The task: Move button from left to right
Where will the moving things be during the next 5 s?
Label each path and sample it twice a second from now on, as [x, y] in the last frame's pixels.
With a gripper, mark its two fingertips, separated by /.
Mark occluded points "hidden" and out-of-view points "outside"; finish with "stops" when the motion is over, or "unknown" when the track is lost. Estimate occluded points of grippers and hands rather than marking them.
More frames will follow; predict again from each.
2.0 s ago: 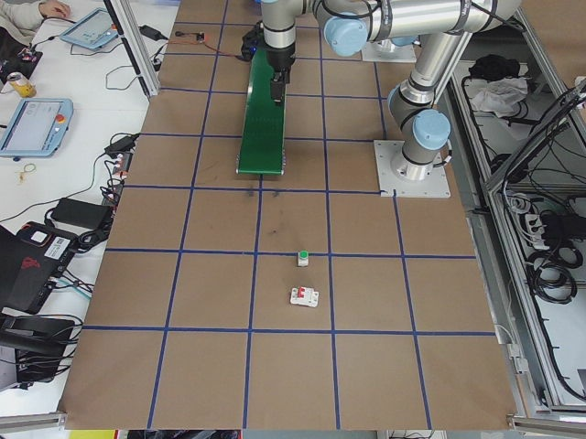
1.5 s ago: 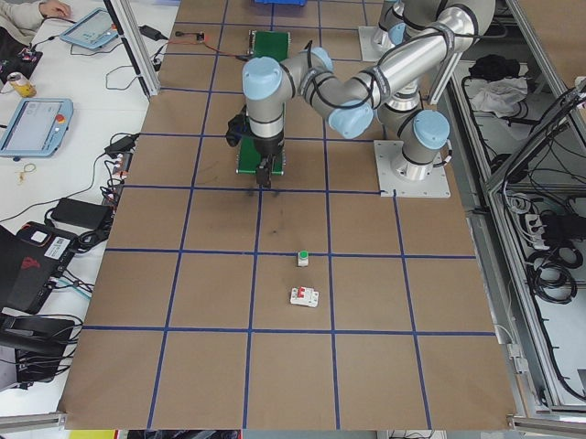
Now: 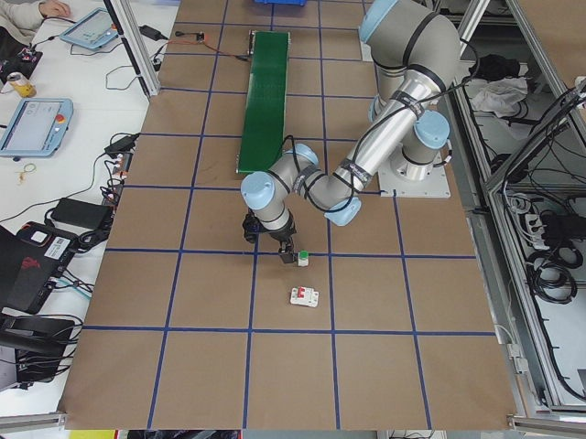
white push button with green cap: [303, 259] [303, 259] [303, 259] hidden hidden hidden hidden [291, 232] [275, 173] [264, 137] [261, 142]
robot's left gripper: [293, 259]/[293, 233] [294, 265]/[294, 240] [297, 268]/[297, 242] [302, 272]/[300, 247] [305, 274]/[303, 249] [310, 263]/[310, 261] [309, 261]/[309, 261] [296, 230]/[296, 230] [278, 165]/[278, 165] [271, 140]/[271, 140] [265, 147]/[265, 147]

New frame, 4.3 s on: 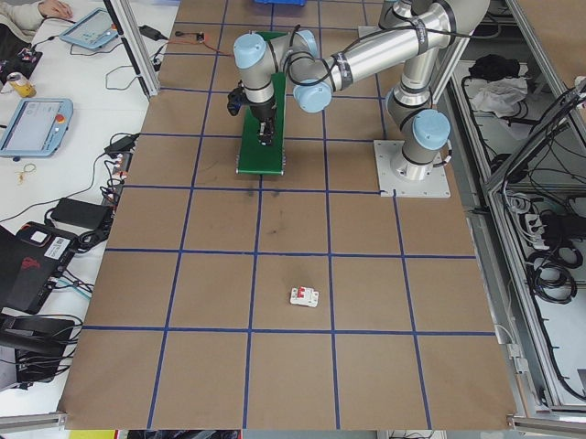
white push button with green cap: [266, 136] [261, 139] [260, 147] [259, 153] [261, 145] [264, 136] [265, 127] [266, 116] [267, 106] hidden hidden
robot's left gripper: [272, 141]/[272, 141] [267, 144]/[267, 144] [263, 152]/[263, 152] [264, 167]/[269, 149] [269, 161]/[273, 143] [286, 119]/[288, 99] [283, 96]/[287, 77] [279, 98]/[282, 78] [275, 94]/[278, 74] [270, 91]/[273, 70] [272, 96]/[275, 77]
robot's right gripper: outside outside outside outside outside outside outside outside [266, 5]/outside [251, 19]/[254, 6] [258, 32]/[262, 19]

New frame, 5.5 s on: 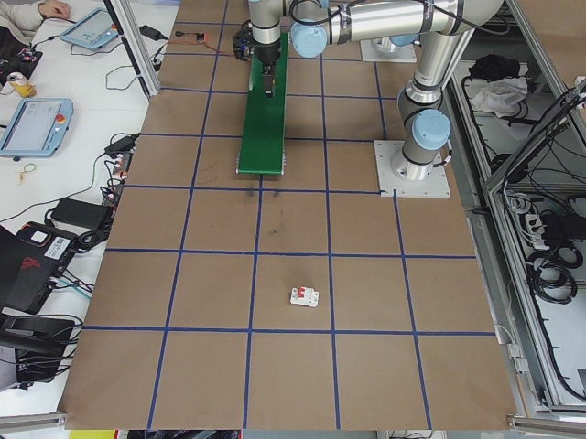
robot's right gripper: [264, 39]/[269, 28] [264, 44]/[270, 35] [263, 58]/[270, 49] [269, 61]/[272, 55] [271, 49]/[271, 49] [261, 6]/[261, 6] outside outside outside outside outside

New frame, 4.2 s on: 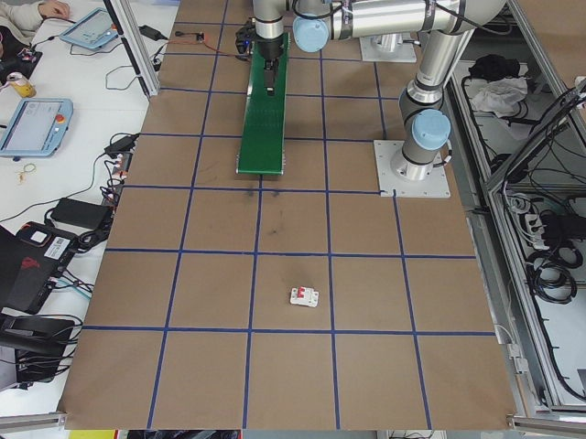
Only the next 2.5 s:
robot's left gripper: [272, 95]/[276, 78] [273, 92]/[276, 74] [272, 90]/[276, 72] [273, 86]/[276, 68] [277, 77]/[281, 59] [276, 76]/[279, 59]

